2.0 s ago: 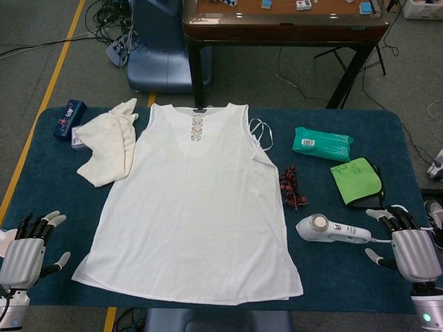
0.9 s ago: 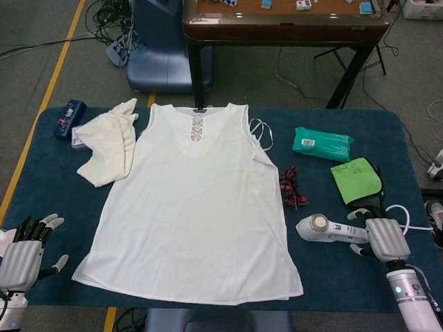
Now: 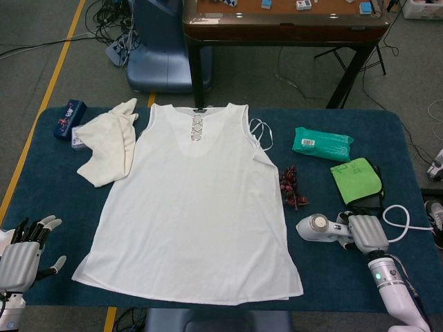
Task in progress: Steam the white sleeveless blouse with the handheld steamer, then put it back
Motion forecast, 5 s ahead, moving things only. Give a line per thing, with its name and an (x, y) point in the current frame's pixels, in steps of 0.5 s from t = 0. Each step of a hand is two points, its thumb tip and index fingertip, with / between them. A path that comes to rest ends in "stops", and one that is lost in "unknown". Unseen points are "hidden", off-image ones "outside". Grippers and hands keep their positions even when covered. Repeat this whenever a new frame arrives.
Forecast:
white handheld steamer: (332, 230) (332, 230) (330, 229) (323, 225) (298, 216) (264, 209) (245, 213) (234, 223) (225, 234) (223, 251) (231, 255)
left robot hand: (64, 257)/(61, 221) (64, 258)/(60, 222) (65, 257)/(62, 221) (71, 252)/(71, 216) (108, 255)/(123, 220) (147, 273)/(163, 234) (158, 280)/(173, 242) (161, 284)/(176, 247) (160, 285)/(174, 248) stops
right robot hand: (340, 240)/(338, 221) (341, 241)/(338, 221) (338, 239)/(335, 220) (332, 237)/(328, 217) (309, 225)/(303, 205) (275, 216)/(269, 196) (256, 219)/(246, 200) (243, 226)/(233, 209) (237, 236)/(224, 220) (236, 253)/(221, 238) (244, 257)/(229, 242)

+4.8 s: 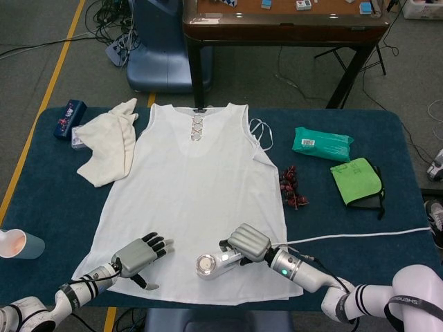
white handheld steamer: (225, 261) (238, 249) (241, 243) (227, 251) (237, 243) (247, 229) (234, 228) (227, 233) (242, 230) (273, 224) (306, 220)
left robot hand: (159, 286)/(174, 249) (158, 287)/(173, 249) (157, 287)/(173, 249) (156, 287)/(172, 249) (156, 289)/(173, 250) (156, 289)/(173, 250) (155, 289)/(171, 250) (154, 289)/(171, 250) (155, 289)/(171, 250) (151, 280)/(166, 239) (144, 267)/(156, 224)
right robot hand: (239, 263)/(222, 248) (251, 250)/(236, 235) (254, 245)/(239, 230) (239, 253)/(224, 238) (249, 245)/(235, 230) (258, 233)/(246, 217) (245, 233)/(233, 217) (239, 237)/(226, 221) (254, 235)/(241, 219) (283, 231)/(271, 213) (314, 229)/(303, 208)

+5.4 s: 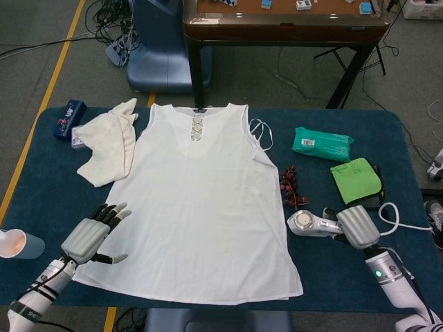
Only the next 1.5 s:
left robot hand: (127, 255)/(131, 212) (123, 259)/(125, 215) (120, 256)/(121, 212) (116, 252)/(113, 208)
right robot hand: (332, 237)/(323, 215) (333, 241)/(325, 219) (338, 244)/(328, 212) (341, 244)/(326, 202)

